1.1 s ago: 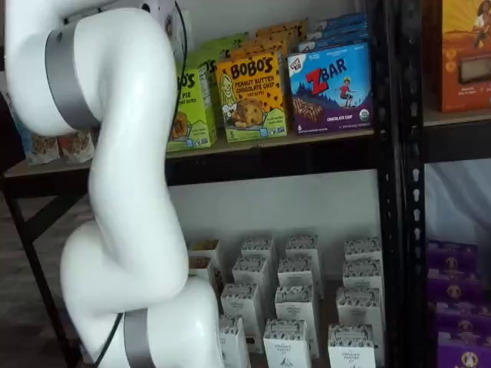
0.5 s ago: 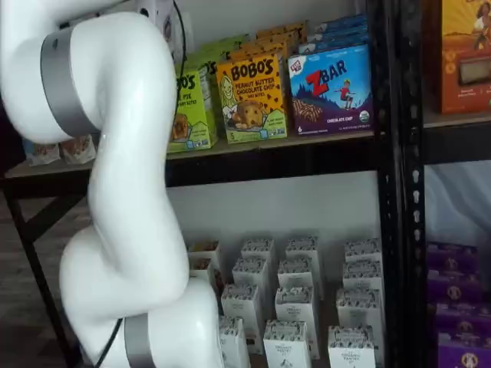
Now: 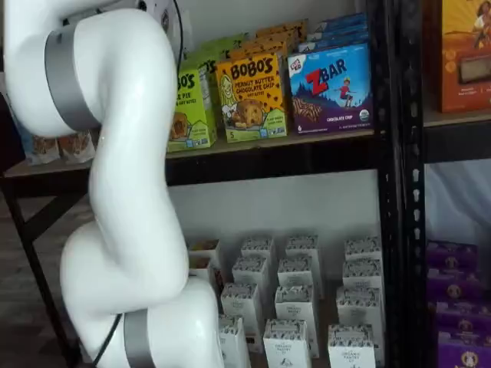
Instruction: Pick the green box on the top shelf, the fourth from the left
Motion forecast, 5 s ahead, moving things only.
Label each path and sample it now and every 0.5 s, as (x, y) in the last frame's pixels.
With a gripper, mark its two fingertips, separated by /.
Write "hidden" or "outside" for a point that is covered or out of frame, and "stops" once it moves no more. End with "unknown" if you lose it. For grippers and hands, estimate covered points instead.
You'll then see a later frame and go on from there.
robot gripper: (125, 63)/(169, 55) (130, 61)/(172, 54) (136, 67)/(177, 59) (140, 76)/(182, 68) (143, 84)/(184, 76) (144, 89)/(184, 81) (147, 92)/(182, 84) (149, 92)/(180, 85) stops

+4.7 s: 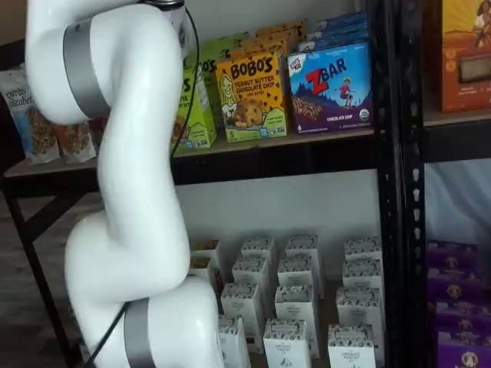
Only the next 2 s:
robot gripper: (148, 92)/(179, 85) (147, 92)/(178, 85) (146, 91)/(177, 84) (143, 88)/(174, 81) (140, 84)/(172, 77)

